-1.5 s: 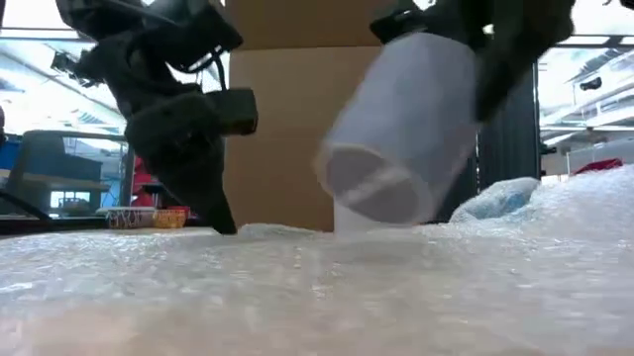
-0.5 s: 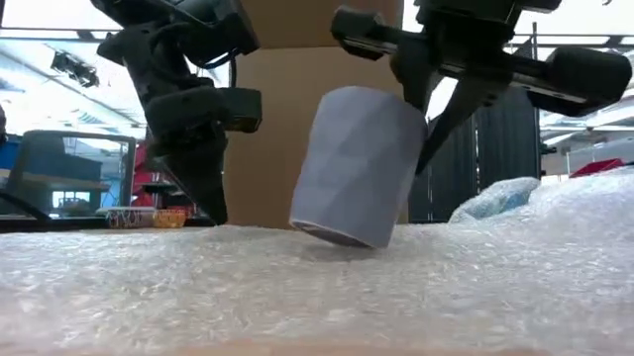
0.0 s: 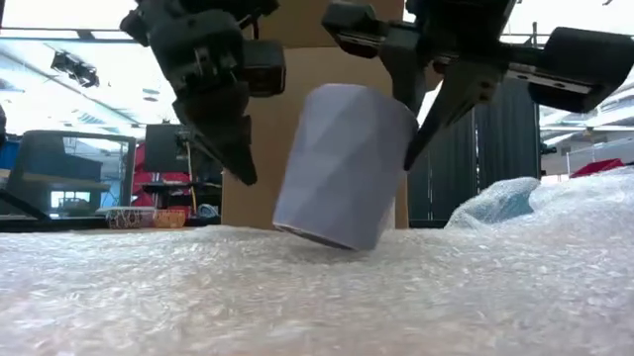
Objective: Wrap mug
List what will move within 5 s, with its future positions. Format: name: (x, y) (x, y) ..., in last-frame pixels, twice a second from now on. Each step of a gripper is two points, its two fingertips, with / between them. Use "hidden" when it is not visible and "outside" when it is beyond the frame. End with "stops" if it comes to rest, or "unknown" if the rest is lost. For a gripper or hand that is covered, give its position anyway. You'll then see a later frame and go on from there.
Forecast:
lavender faceted mug: (344, 166) (341, 171) (339, 175) (339, 176) (271, 178) (233, 180) (229, 180) (229, 180) (231, 180) (239, 181) (240, 181)
clear bubble wrap sheet: (319, 285) (319, 285) (319, 285) (317, 285) (307, 283) (309, 284) (309, 284) (309, 284) (312, 282) (324, 277) (314, 244)
left gripper: (254, 185)/(247, 182) (216, 195)/(209, 191) (178, 205)/(171, 201) (103, 233)/(93, 232) (67, 238)/(57, 237) (62, 211)/(54, 208) (147, 158)/(137, 155) (148, 162)/(131, 161) (160, 171)/(142, 171) (199, 158)/(186, 156) (193, 113)/(183, 113)
right gripper: (405, 139)/(406, 170) (380, 106)/(403, 138) (354, 72)/(400, 106) (405, 8)/(436, 21) (451, 28)/(472, 28) (557, 152)/(578, 162) (573, 226)/(585, 238) (548, 233)/(557, 240) (541, 221)/(552, 229) (546, 245)/(557, 257) (462, 186)/(471, 198)

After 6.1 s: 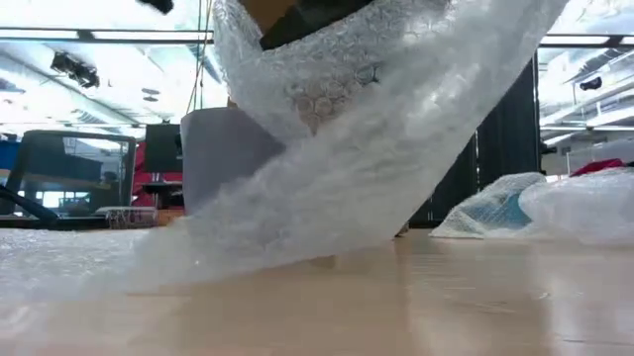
clear bubble wrap sheet: (289, 166) (295, 166) (316, 171) (342, 176) (347, 188) (352, 198) (332, 200) (281, 203) (228, 210) (204, 210) (201, 212)
left gripper: (170, 12)/(163, 14) (220, 4)/(212, 5) (229, 24)/(217, 27) (236, 44)/(221, 50) (226, 62)/(210, 67) (221, 77)/(206, 82) (223, 88)/(210, 92) (214, 97)/(200, 100) (214, 97)/(201, 100) (213, 94)/(201, 97) (213, 91)/(201, 93)
right gripper: (261, 42)/(266, 50) (262, 42)/(267, 51) (262, 41)/(269, 54) (262, 40)/(271, 57) (265, 29)/(274, 44) (267, 20)/(276, 33) outside outside (416, 47)/(436, 62) outside outside

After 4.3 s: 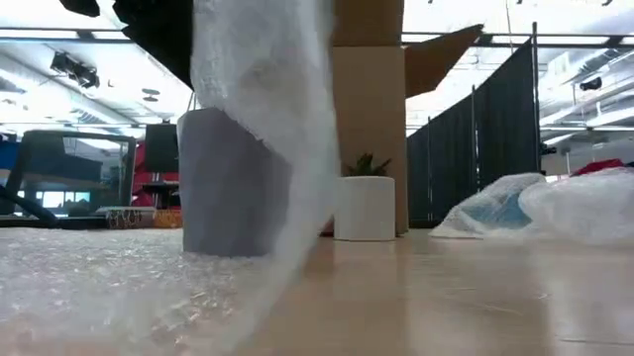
clear bubble wrap sheet: (203, 210) (206, 212) (192, 214) (192, 196) (224, 174) (208, 200) (202, 208) (193, 178) (191, 186) (193, 210) (193, 210)
left gripper: (213, 95)/(201, 98) (213, 93)/(201, 95) (213, 89)/(201, 91) (202, 90)/(188, 93) (181, 95)/(166, 100) (131, 83)/(100, 87) (102, 77)/(63, 80) (54, 61)/(30, 61) outside outside outside
right gripper: outside outside outside (223, 42)/(233, 55) (233, 64)/(243, 77) (243, 95)/(253, 104) (254, 113)/(265, 121) (260, 108)/(272, 116) (258, 108)/(270, 116) (257, 112)/(269, 120) (256, 113)/(268, 121)

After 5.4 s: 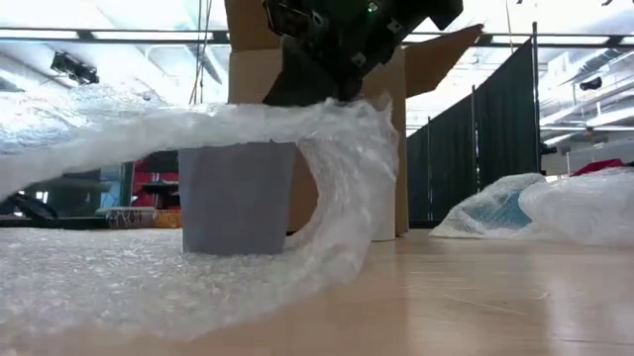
clear bubble wrap sheet: (193, 210) (190, 202) (187, 195) (184, 188) (176, 174) (166, 162) (158, 153) (158, 153) (158, 156) (158, 158) (157, 168)
left gripper: outside outside outside outside outside outside outside (226, 10)/(213, 14) (238, 11)/(222, 16) (244, 12)/(228, 18) (245, 9)/(230, 18)
right gripper: (255, 114)/(266, 122) (237, 82)/(248, 91) (220, 50)/(230, 60) (203, 18)/(212, 30) (222, 73)/(232, 84) (234, 111)/(245, 120) (236, 117)/(247, 125) (234, 90)/(244, 99) (233, 30)/(243, 34) (226, 6)/(236, 15) (214, 113)/(224, 120)

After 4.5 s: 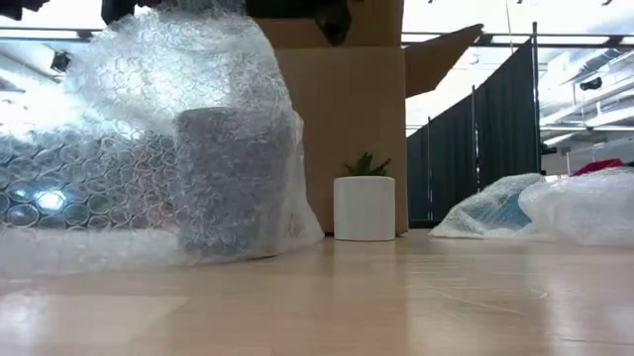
lavender faceted mug: (233, 181) (233, 181) (233, 181) (233, 181) (233, 181) (233, 181) (235, 181) (247, 182) (273, 183) (299, 184) (326, 184)
clear bubble wrap sheet: (158, 158) (157, 168) (157, 168) (157, 168) (157, 172) (157, 174) (157, 174) (165, 177) (187, 184) (211, 190) (237, 196)
left gripper: (244, 12)/(228, 18) (245, 9)/(230, 18) outside (245, 9)/(233, 12) (232, 36)/(222, 40) (224, 52)/(215, 56) outside (126, 4)/(124, 13) (131, 2)/(129, 11) (152, 18)/(150, 27) (199, 60)/(194, 71)
right gripper: (226, 6)/(236, 15) (214, 113)/(224, 120) (218, 121)/(228, 128) (219, 122)/(229, 129) (216, 88)/(225, 98) (220, 81)/(229, 92) (230, 112)/(242, 119) (241, 125)/(253, 131) (273, 134)/(287, 141) (299, 136)/(314, 142) (315, 125)/(333, 132)

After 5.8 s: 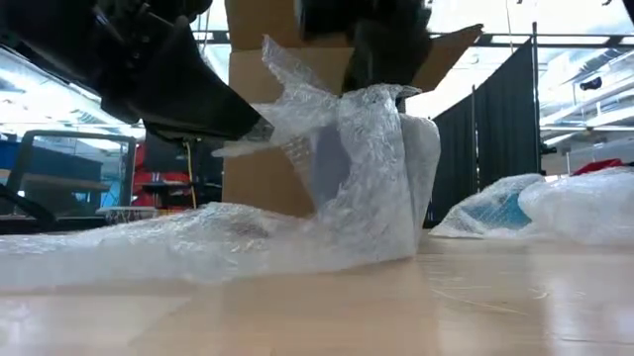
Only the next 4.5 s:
lavender faceted mug: (369, 184) (369, 184) (373, 184) (396, 182) (401, 182) (407, 182) (408, 182) (408, 182) (407, 181) (365, 133)
clear bubble wrap sheet: (279, 206) (279, 206) (278, 211) (297, 212) (302, 213) (306, 223) (309, 224) (304, 223) (290, 215) (259, 173)
left gripper: (274, 128)/(266, 140) (272, 126)/(264, 139) (262, 111)/(254, 120) (222, 124)/(215, 132) (205, 166)/(199, 175) (197, 224)/(189, 234) (194, 237)/(186, 246) (195, 237)/(188, 246) (184, 230)/(177, 239) (191, 210)/(182, 219)
right gripper: (342, 107)/(362, 115) (318, 61)/(326, 70) (338, 132)/(351, 137) (378, 101)/(386, 109) (397, 121)/(409, 126) (409, 130)/(423, 133) (390, 51)/(399, 58) (393, 94)/(403, 99) (409, 128)/(423, 151) (377, 75)/(393, 104)

